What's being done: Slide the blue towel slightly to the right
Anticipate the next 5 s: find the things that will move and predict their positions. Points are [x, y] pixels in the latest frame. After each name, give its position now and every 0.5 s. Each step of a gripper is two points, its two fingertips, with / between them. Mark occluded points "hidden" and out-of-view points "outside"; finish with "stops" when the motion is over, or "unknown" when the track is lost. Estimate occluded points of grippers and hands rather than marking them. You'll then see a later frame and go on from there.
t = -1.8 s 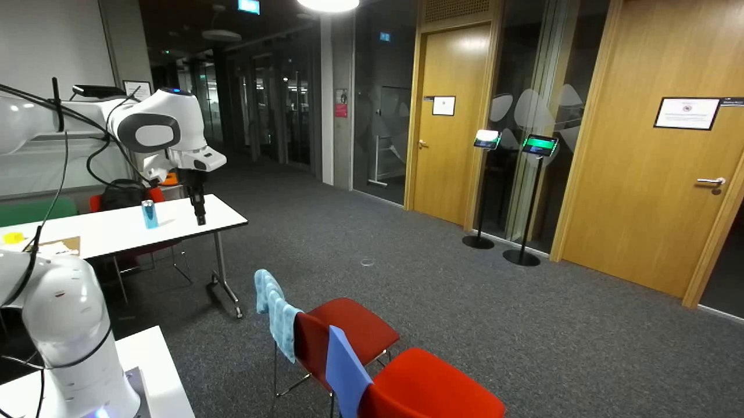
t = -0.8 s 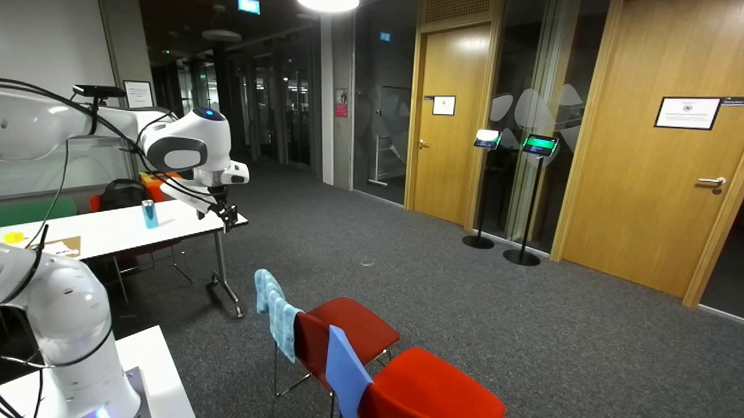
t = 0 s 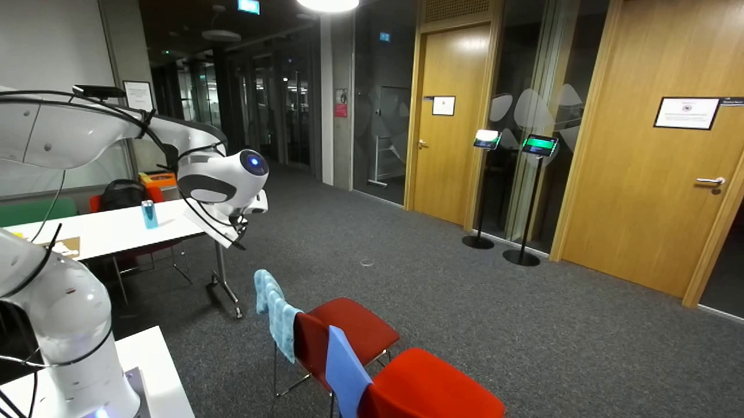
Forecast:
gripper: [228, 241]/[204, 223] [232, 242]/[209, 223] [232, 256]/[209, 237] [233, 279]/[212, 259] [247, 280]/[231, 258] [253, 288]/[240, 265] [264, 297]/[253, 273] [265, 297]/[255, 274] [265, 304]/[255, 281] [269, 322]/[262, 298] [279, 325]/[271, 302]

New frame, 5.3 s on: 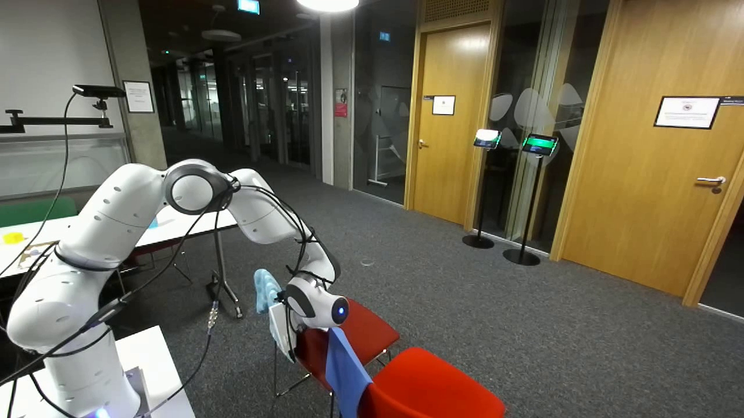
gripper: [283, 326]/[275, 303] [282, 326]/[275, 302] [282, 327]/[275, 304] [285, 327]/[277, 304] [292, 325]/[282, 303] [298, 320]/[286, 299] [297, 322]/[286, 301] [297, 320]/[285, 300] [291, 316]/[279, 296] [287, 307]/[279, 294] [283, 302]/[282, 300]

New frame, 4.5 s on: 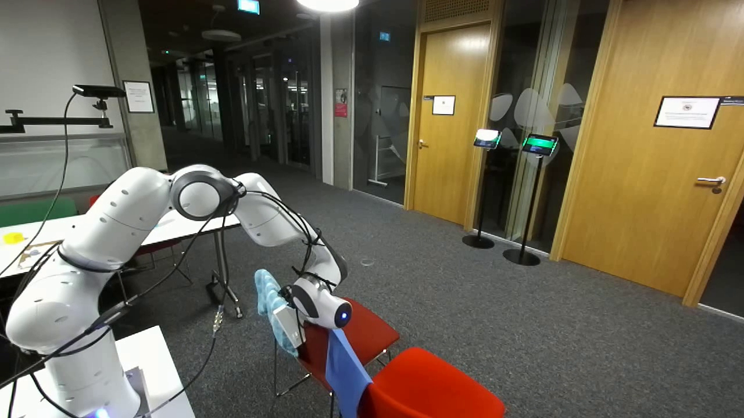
gripper: [287, 307]/[279, 295] [283, 301]/[282, 300] [283, 301]/[282, 301] [285, 305]/[285, 305] [289, 309]/[289, 308] [291, 311]/[291, 311] [295, 314]/[295, 314] [298, 318]/[298, 317] [301, 320]/[300, 320] [307, 322]/[307, 322] [312, 329]/[304, 317]

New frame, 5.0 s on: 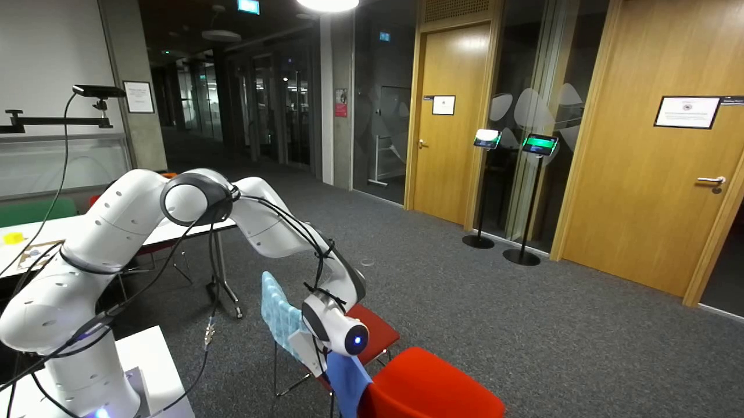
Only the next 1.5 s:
gripper: [312, 329]/[304, 317] [318, 336]/[302, 315] [314, 343]/[294, 321] [303, 346]/[283, 323]

